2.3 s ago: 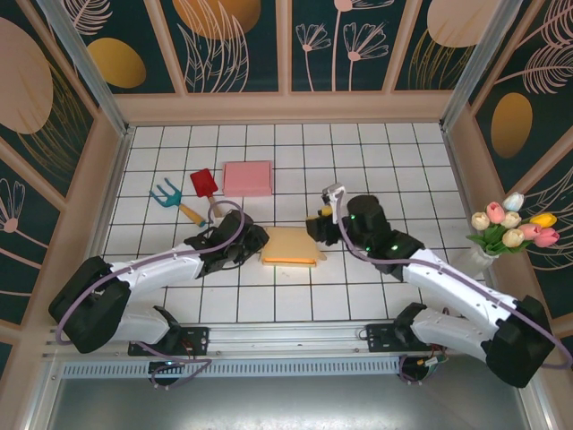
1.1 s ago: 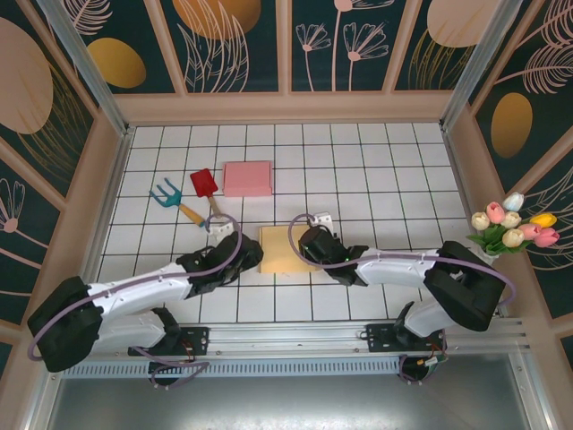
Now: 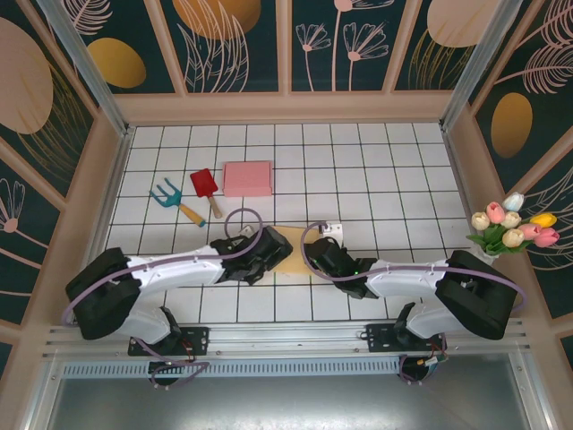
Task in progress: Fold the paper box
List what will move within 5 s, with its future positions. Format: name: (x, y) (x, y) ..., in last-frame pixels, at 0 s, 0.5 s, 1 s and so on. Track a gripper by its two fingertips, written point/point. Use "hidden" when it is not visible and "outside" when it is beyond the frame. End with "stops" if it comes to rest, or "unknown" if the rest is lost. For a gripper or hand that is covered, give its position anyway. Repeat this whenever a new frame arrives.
robot's left gripper: (260, 269)/(284, 249) (267, 262)/(294, 247) (257, 249)/(285, 233) (266, 256)/(293, 241) (269, 257)/(293, 243) stops
robot's right gripper: (310, 244)/(327, 243) (312, 244)/(329, 243) (312, 244)/(329, 243) (313, 245)/(330, 244) (313, 245)/(329, 244) (313, 245)/(329, 244) (312, 243)/(328, 242) (317, 254)/(331, 253) (320, 262)/(333, 261) (317, 264)/(326, 263) (318, 263)/(326, 263)

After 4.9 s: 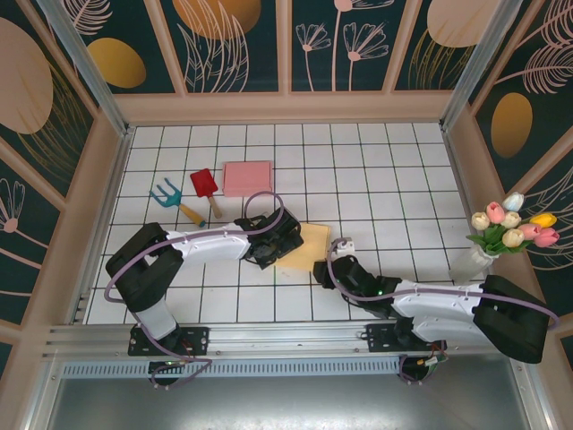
yellow paper box: (302, 246) (302, 246) (302, 246) (302, 246) (302, 246) (302, 246) (302, 240) (303, 235) stops
robot's left gripper: (271, 257)/(294, 242) (271, 257)/(294, 242) (271, 257)/(294, 242) (271, 257)/(294, 242) (271, 257)/(294, 242) (271, 256)/(294, 242) (275, 253)/(297, 239) (275, 248)/(296, 233) stops
robot's right gripper: (317, 263)/(326, 263) (319, 264)/(327, 263) (319, 266)/(328, 265) (319, 267)/(326, 267) (318, 268)/(326, 267) (322, 268)/(328, 267) (323, 263)/(330, 261) (323, 248)/(330, 248) (318, 249)/(322, 249) (315, 250)/(318, 250) (330, 229)/(331, 229)

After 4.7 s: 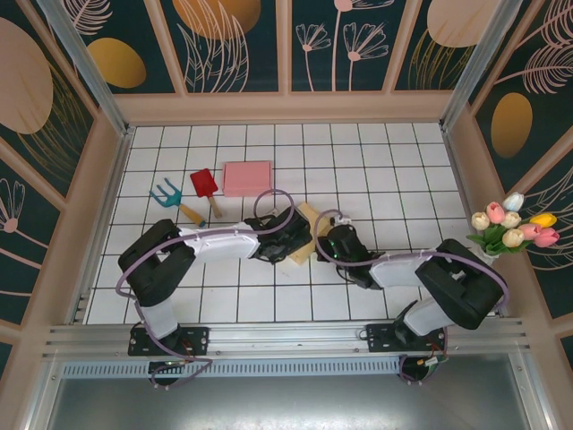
yellow paper box: (303, 234) (300, 236) (298, 237) (298, 237) (300, 238) (300, 238) (297, 238) (292, 236) (291, 236) (292, 236) (300, 233)
robot's left gripper: (281, 252)/(303, 238) (273, 225)/(300, 215) (277, 213)/(302, 210) (290, 217)/(314, 215) (265, 220)/(292, 214) (271, 246)/(297, 242) (275, 249)/(299, 243) (269, 251)/(296, 243) (264, 224)/(292, 215) (266, 221)/(294, 214) (304, 208)/(330, 205)
robot's right gripper: (320, 240)/(323, 241) (336, 225)/(337, 225) (331, 231)/(331, 232) (323, 227)/(323, 227) (326, 240)/(326, 240) (322, 267)/(323, 267) (302, 274)/(302, 274) (307, 262)/(308, 262) (332, 222)/(333, 222) (333, 228)/(333, 228) (343, 209)/(353, 210)

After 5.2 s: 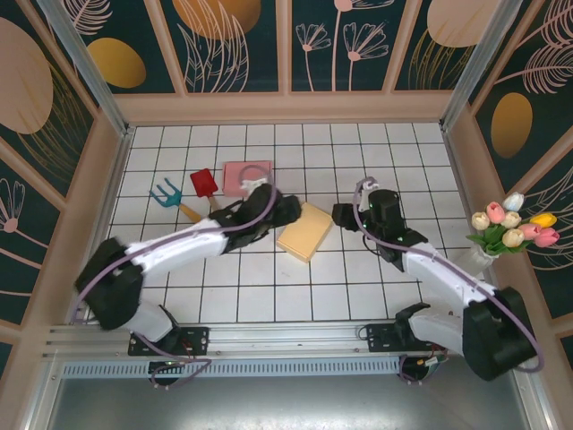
yellow paper box: (304, 232) (304, 232) (305, 229) (309, 216) (313, 196) (315, 183) stops
robot's left gripper: (267, 213)/(294, 205) (266, 257)/(288, 245) (286, 245)/(306, 234) (284, 236)/(302, 227) (288, 197)/(307, 189) (288, 178)/(307, 171) (280, 178)/(303, 170) (224, 175)/(256, 170) (154, 205)/(186, 193) (144, 211)/(177, 201) (144, 203)/(175, 194)
robot's right gripper: (336, 207)/(352, 207) (319, 214)/(333, 211) (314, 213)/(327, 209) (317, 211)/(328, 208) (326, 193)/(338, 192) (328, 183)/(340, 183) (333, 179)/(346, 180) (372, 190)/(403, 192) (393, 198)/(424, 205) (385, 192)/(414, 195) (385, 192)/(415, 195)

